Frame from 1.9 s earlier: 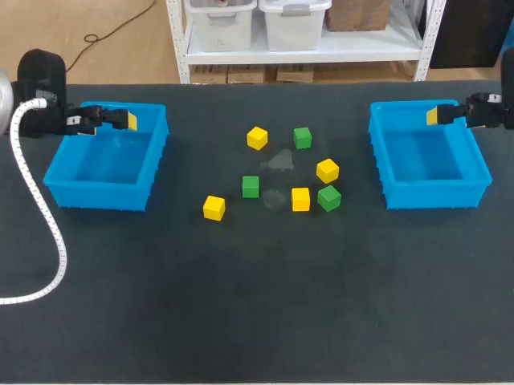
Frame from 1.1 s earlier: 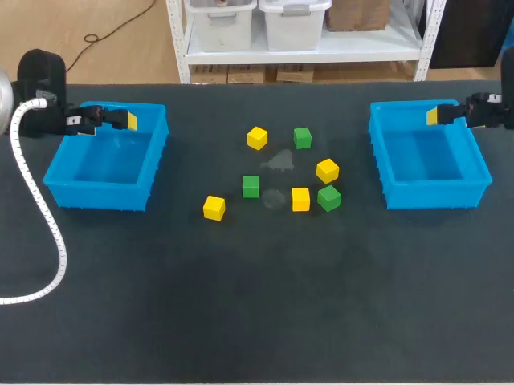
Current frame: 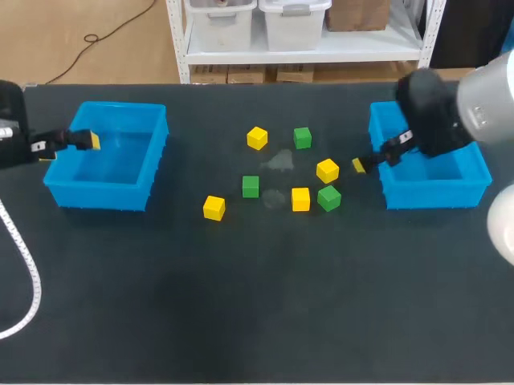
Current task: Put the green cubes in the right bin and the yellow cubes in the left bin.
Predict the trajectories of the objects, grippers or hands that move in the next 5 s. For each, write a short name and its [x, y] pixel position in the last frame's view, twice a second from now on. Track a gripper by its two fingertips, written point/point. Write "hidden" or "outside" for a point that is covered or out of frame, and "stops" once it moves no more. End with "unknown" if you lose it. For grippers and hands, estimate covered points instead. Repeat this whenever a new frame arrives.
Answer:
green cube: [329, 198] [329, 198] [329, 198] [329, 198] [329, 200] [334, 195] [386, 137] [413, 159] [420, 168] [425, 169] [429, 170]
robot's right gripper: [359, 164]/[393, 144] [349, 177]/[382, 154] [333, 201]/[365, 177] [320, 215]/[353, 190] [315, 214]/[345, 192] [323, 202]/[335, 193] [369, 138]/[383, 132] [411, 133]/[432, 129] [359, 117]/[404, 101] [286, 164]/[328, 142] [233, 192]/[276, 174]

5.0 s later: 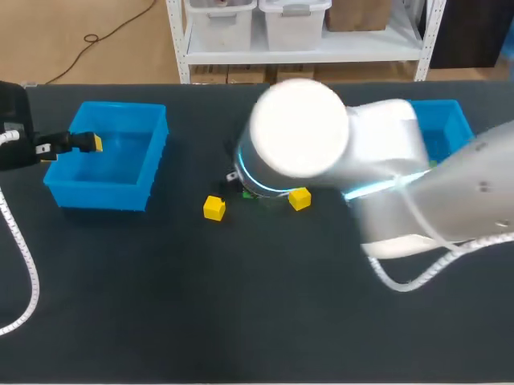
green cube: [251, 187] [251, 187] [251, 187] [252, 175] [310, 130] [373, 119] [412, 141] [432, 154] hidden hidden hidden
robot's right gripper: [233, 192]/[276, 174] [226, 192]/[268, 177] [232, 189]/[270, 176] [244, 187]/[259, 182] [291, 130]/[307, 126] [410, 106]/[427, 107] [431, 116]/[451, 117] [382, 96]/[431, 92] [334, 99]/[378, 83] [312, 105]/[353, 88] [304, 115]/[344, 99]

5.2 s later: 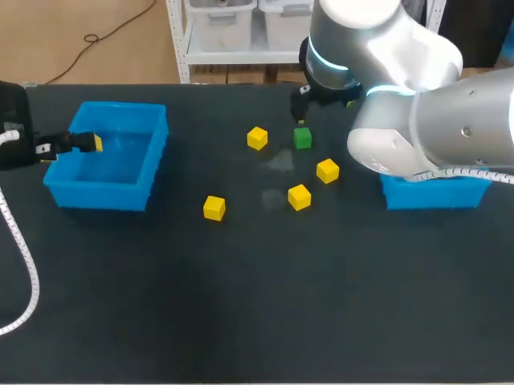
robot's right gripper: [305, 118]/[345, 103] [306, 112]/[347, 97] [306, 124]/[345, 108] [292, 133]/[330, 118] [287, 141]/[323, 126] [302, 129]/[312, 125] [313, 119]/[314, 119] [312, 113]/[312, 113] [312, 119]/[312, 119] [312, 115]/[312, 115] [316, 108]/[316, 107]

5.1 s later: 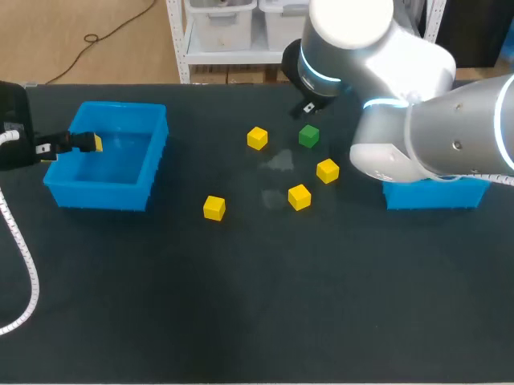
robot's right gripper: [316, 106]/[316, 106] [313, 100]/[313, 99] [318, 103]/[318, 103] [313, 106]/[314, 105] [308, 108]/[310, 107] [300, 117]/[327, 100] [294, 130]/[328, 107] [295, 139]/[328, 117] [303, 142]/[326, 127] [308, 117]/[320, 110] [358, 81]/[373, 76]

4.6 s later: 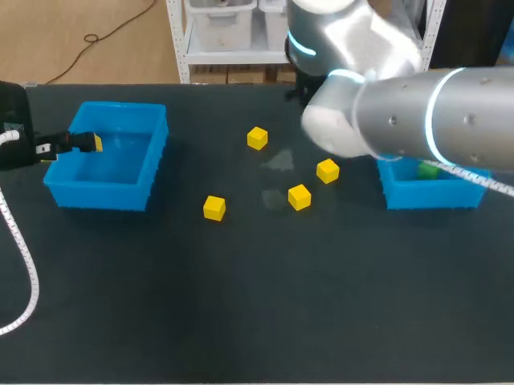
green cube: hidden hidden [411, 104] [400, 131] [398, 136] stops
robot's left gripper: [57, 156]/[98, 147] [57, 156]/[98, 147] [57, 156]/[98, 147] [57, 156]/[98, 147] [57, 156]/[98, 147] [63, 151]/[104, 149] [125, 121]/[164, 132] [157, 147]/[193, 159] [179, 162]/[213, 176] [190, 177]/[224, 194] [193, 193]/[227, 214]
robot's right gripper: [312, 104]/[325, 96] [370, 83]/[385, 79] [402, 104]/[418, 103] [388, 106]/[425, 104] [385, 107]/[429, 104] stops

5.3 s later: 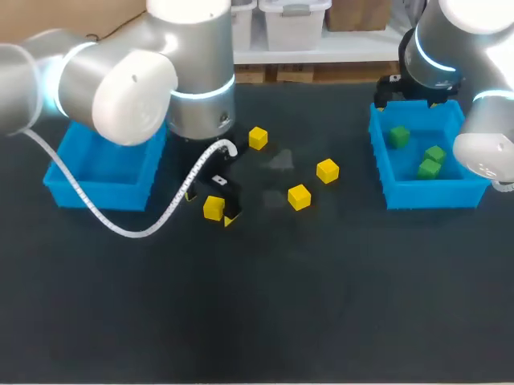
yellow cube: [214, 209] [214, 209] [212, 207] [166, 181] [109, 149] [104, 178] [88, 176] stops
robot's left gripper: [191, 199]/[226, 222] [194, 191]/[228, 213] [206, 202]/[218, 210] [172, 147]/[186, 154] [92, 131]/[110, 135] [86, 146]/[114, 151] [138, 108]/[182, 123] [189, 97]/[223, 118] [229, 87]/[255, 115] [246, 95]/[275, 120] [240, 94]/[270, 115]

